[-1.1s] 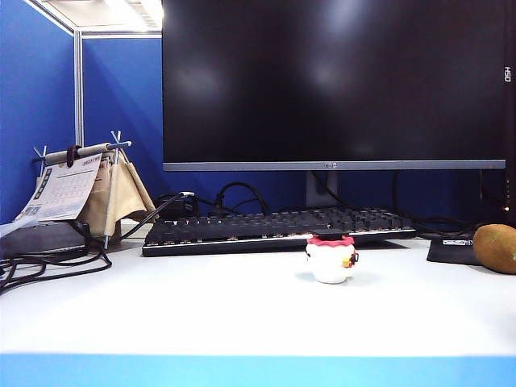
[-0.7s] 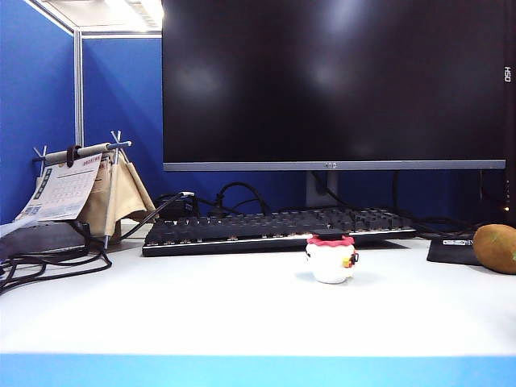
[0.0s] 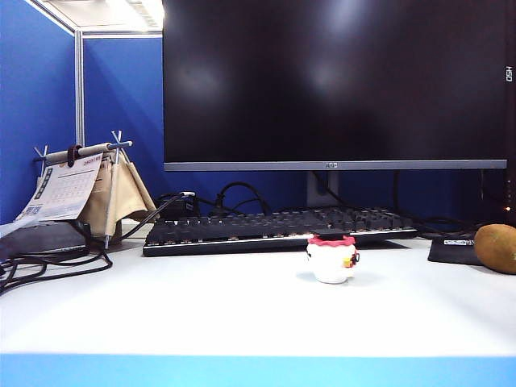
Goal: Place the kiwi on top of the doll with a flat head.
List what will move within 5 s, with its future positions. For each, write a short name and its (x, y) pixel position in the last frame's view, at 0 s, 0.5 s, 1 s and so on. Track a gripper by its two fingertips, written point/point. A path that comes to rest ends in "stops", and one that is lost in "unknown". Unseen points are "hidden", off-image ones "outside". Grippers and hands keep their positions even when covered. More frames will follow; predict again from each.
brown kiwi: (502, 249) (502, 249) (502, 249) (502, 249) (502, 249) (504, 249) (503, 243) (402, 165) (358, 162) (343, 182) (338, 196)
robot's left gripper: outside outside/(25, 230) (1, 264)/(26, 222) stops
robot's right gripper: outside (462, 85)/(514, 87) (462, 208)/outside (485, 235)/outside (471, 250)/outside (466, 266)/outside (478, 264)/(507, 264) (371, 179)/(396, 183) (325, 155)/(350, 162) (315, 198)/(340, 203) (308, 208)/(333, 214)

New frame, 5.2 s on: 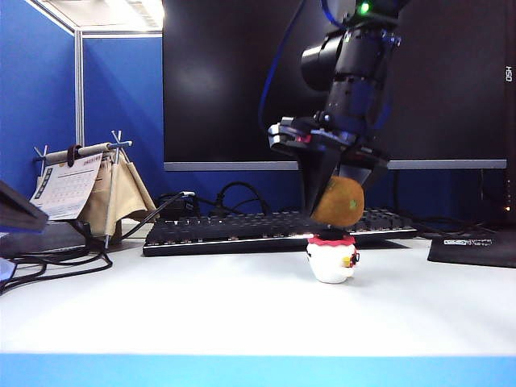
brown kiwi: (336, 202) (334, 205) (338, 205) (334, 206) (328, 206) stops
robot's left gripper: outside/(26, 223) outside/(26, 223) outside/(26, 223) outside/(26, 223) outside/(26, 223) outside/(26, 223) outside/(26, 223) outside/(26, 223) (0, 264)/(24, 225) (26, 213)/(26, 213) (27, 191)/(28, 191)
robot's right gripper: (308, 216)/(333, 222) (303, 222)/(333, 230) (304, 223)/(341, 231) (307, 221)/(344, 228) (301, 200)/(337, 208) (295, 198)/(338, 208) (293, 198)/(337, 208) (286, 180)/(331, 192) (304, 140)/(342, 148) (343, 24)/(379, 38) (461, 99)/(489, 107)

